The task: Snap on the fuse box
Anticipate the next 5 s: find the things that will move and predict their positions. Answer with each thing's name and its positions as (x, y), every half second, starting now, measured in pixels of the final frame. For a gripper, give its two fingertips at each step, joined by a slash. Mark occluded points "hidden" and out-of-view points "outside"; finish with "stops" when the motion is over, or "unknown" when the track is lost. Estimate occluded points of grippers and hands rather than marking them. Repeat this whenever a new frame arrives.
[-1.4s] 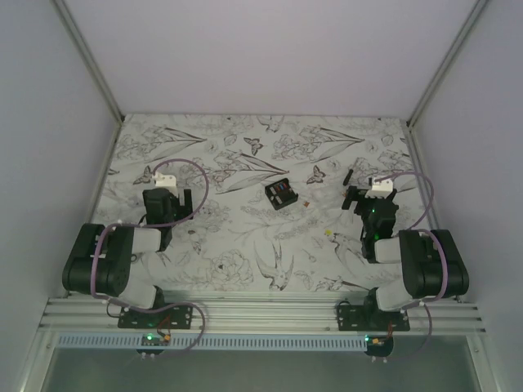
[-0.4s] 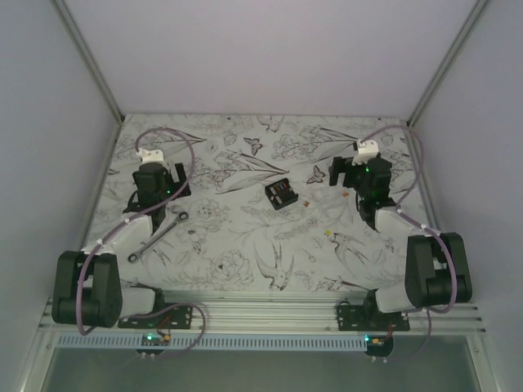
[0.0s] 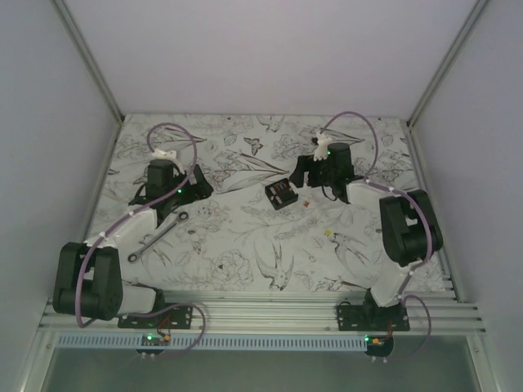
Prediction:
black fuse box: (281, 194) (268, 204) (255, 214) (250, 218) stops
robot's left gripper: (189, 195)/(213, 189) (206, 203)/(229, 199) (211, 210)/(234, 205) (210, 222)/(233, 217) (221, 227)/(245, 226) stops
robot's right gripper: (290, 179)/(307, 176) (268, 194)/(282, 192) (251, 217)/(265, 211) (282, 210)/(305, 207) (321, 225)/(342, 230) (324, 229)/(336, 233) (324, 229)/(335, 233) (325, 229)/(333, 232) stops

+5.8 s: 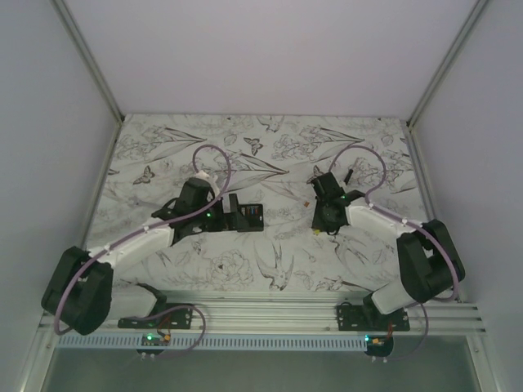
small yellow fuse: (316, 231) (290, 221) (274, 217) (264, 215) (261, 214) (261, 215) (288, 233) (316, 251) hidden hidden hidden
robot's left gripper: (226, 226)/(248, 224) (241, 219)/(258, 219) (251, 215)/(259, 215) (257, 218)/(261, 218) (259, 218)/(261, 218) (260, 218)/(260, 218) (258, 215)/(258, 215) (244, 221)/(253, 223) (232, 228)/(253, 231) stops
robot's right gripper: (314, 228)/(319, 230) (288, 217)/(292, 219) (268, 210)/(272, 211) (262, 210)/(266, 211) (260, 209)/(264, 211) (258, 209)/(265, 211) (276, 191)/(290, 190) (286, 218)/(301, 217) (311, 245)/(324, 244) (319, 254)/(326, 255) (317, 250)/(322, 250)

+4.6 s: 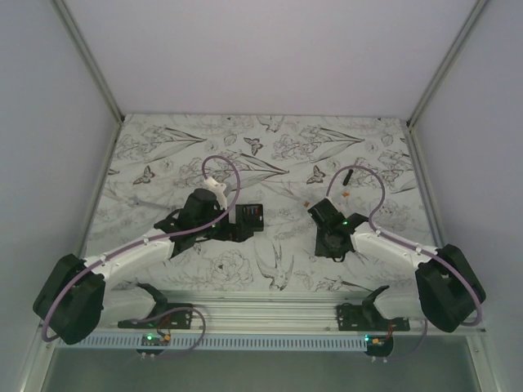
robot's right gripper: (319, 254)/(326, 255) (317, 250)/(322, 250) (319, 252)/(321, 252) (311, 249)/(311, 249) (302, 244)/(303, 244) (302, 238)/(307, 238) (301, 246)/(309, 245) (295, 253)/(304, 251) (297, 255)/(305, 253) (298, 255)/(305, 253) (301, 256)/(306, 255)

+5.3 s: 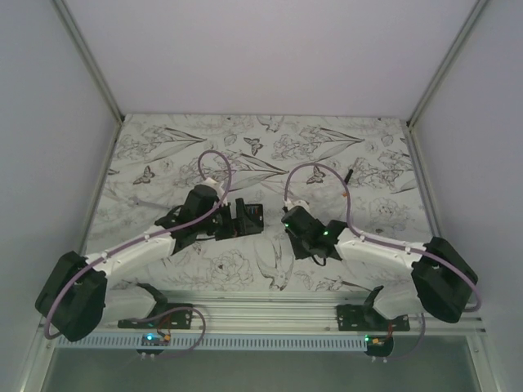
small yellow fuse: hidden hidden hidden hidden hidden (232, 201) (230, 197) (229, 195) (228, 193) (235, 194) (253, 198)
robot's left gripper: (241, 234)/(260, 230) (255, 220)/(265, 216) (262, 222)/(267, 220) (264, 222)/(265, 221) (257, 214)/(257, 213) (229, 199)/(229, 199) (225, 194)/(226, 194) (224, 193)/(224, 193) (224, 192)/(224, 192) (224, 200)/(227, 197) (221, 222)/(235, 216)
robot's right gripper: (295, 251)/(300, 249) (273, 232)/(277, 229) (266, 227)/(269, 224) (263, 226)/(267, 223) (255, 218)/(266, 211) (242, 205)/(248, 203) (232, 197)/(235, 195) (231, 195)/(233, 194) (228, 194)/(228, 194) (235, 195)/(235, 195) (265, 202)/(265, 202)

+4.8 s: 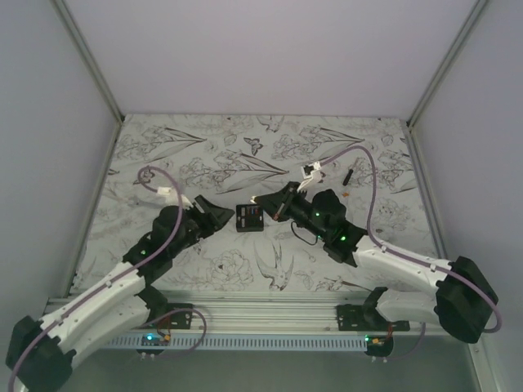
black fuse box: (250, 218) (250, 218) (250, 218) (252, 224) (252, 240) (257, 242) stops
robot's left gripper: (222, 215)/(232, 210) (226, 217)/(242, 214) (230, 221)/(237, 221) (238, 228)/(238, 228) (235, 246)/(236, 246) (244, 251)/(249, 250) (238, 244)/(255, 239) (203, 244)/(228, 234) (197, 238)/(222, 227) stops
robot's right gripper: (256, 198)/(256, 198) (274, 206)/(274, 206) (277, 210)/(278, 210) (278, 210)/(278, 210) (285, 222)/(285, 222) (290, 227)/(290, 227) (280, 232)/(280, 232) (269, 236)/(269, 236) (264, 240)/(264, 240) (261, 243)/(261, 243) (260, 243)/(260, 243)

